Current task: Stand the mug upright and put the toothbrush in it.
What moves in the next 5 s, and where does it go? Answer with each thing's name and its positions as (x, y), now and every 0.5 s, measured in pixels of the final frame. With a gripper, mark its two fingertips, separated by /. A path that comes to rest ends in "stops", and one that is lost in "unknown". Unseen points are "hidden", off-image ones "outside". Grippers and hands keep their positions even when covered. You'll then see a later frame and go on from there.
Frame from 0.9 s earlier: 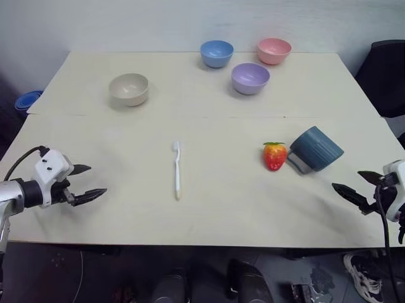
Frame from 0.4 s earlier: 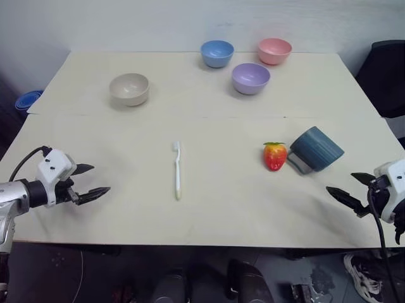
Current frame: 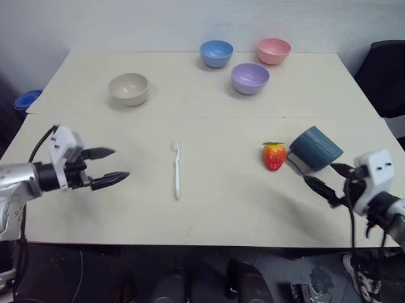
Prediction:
red and yellow toy strawberry: (275, 156) (270, 154) (257, 150) (268, 138) (364, 190) (387, 207) (391, 209) (392, 209) (389, 207) (375, 201) (377, 202)
dark teal mug: (315, 150) (311, 147) (311, 147) (311, 147) (307, 146) (307, 146) (312, 147) (316, 145) (320, 143) hidden hidden
white toothbrush: (177, 170) (173, 171) (173, 171) (175, 171) (170, 171) (171, 171) (175, 170) (176, 170) (174, 170) (167, 171) (168, 171)
left gripper: (115, 151)/(130, 173) (180, 153)/(184, 186) (182, 152)/(186, 186) (187, 153)/(190, 186) (207, 153)/(209, 187) (207, 151)/(209, 184) (203, 142)/(208, 175) (199, 138)/(206, 172) (195, 136)/(203, 170) (185, 135)/(193, 166) (172, 143)/(178, 162)
right gripper: (330, 164)/(303, 176) (280, 150)/(259, 160) (265, 148)/(246, 155) (278, 140)/(255, 145) (369, 187)/(345, 191) (396, 163)/(359, 164) (313, 154)/(297, 166) (296, 153)/(289, 163) (296, 149)/(291, 155) (280, 137)/(274, 144) (267, 144)/(257, 157)

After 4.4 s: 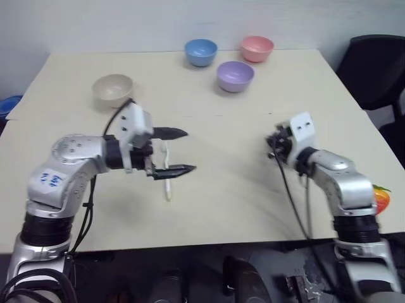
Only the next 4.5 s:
red and yellow toy strawberry: (375, 201) (377, 202) (379, 203) hidden hidden (389, 217) (391, 219) hidden hidden hidden
dark teal mug: hidden hidden hidden (218, 139) (224, 139) (230, 140) (232, 140) (228, 139) stops
white toothbrush: (167, 171) (168, 171) (169, 171) (171, 170) (177, 170) (181, 169) (181, 167) (160, 135) (205, 110) (235, 102)
left gripper: (188, 134)/(196, 167) (175, 141)/(181, 163) (161, 149)/(166, 159) (159, 157)/(163, 158) (174, 154)/(177, 157) (186, 151)/(188, 156) (185, 151)/(187, 154) (165, 119)/(166, 121) (209, 95)/(212, 98) (238, 88)/(241, 93)
right gripper: (282, 136)/(277, 141) (270, 143)/(260, 155) (257, 150)/(243, 168) (253, 151)/(238, 181) (257, 139)/(240, 172) (261, 129)/(242, 164) (266, 129)/(245, 163) (287, 147)/(266, 176) (296, 150)/(273, 176) (304, 152)/(278, 175)

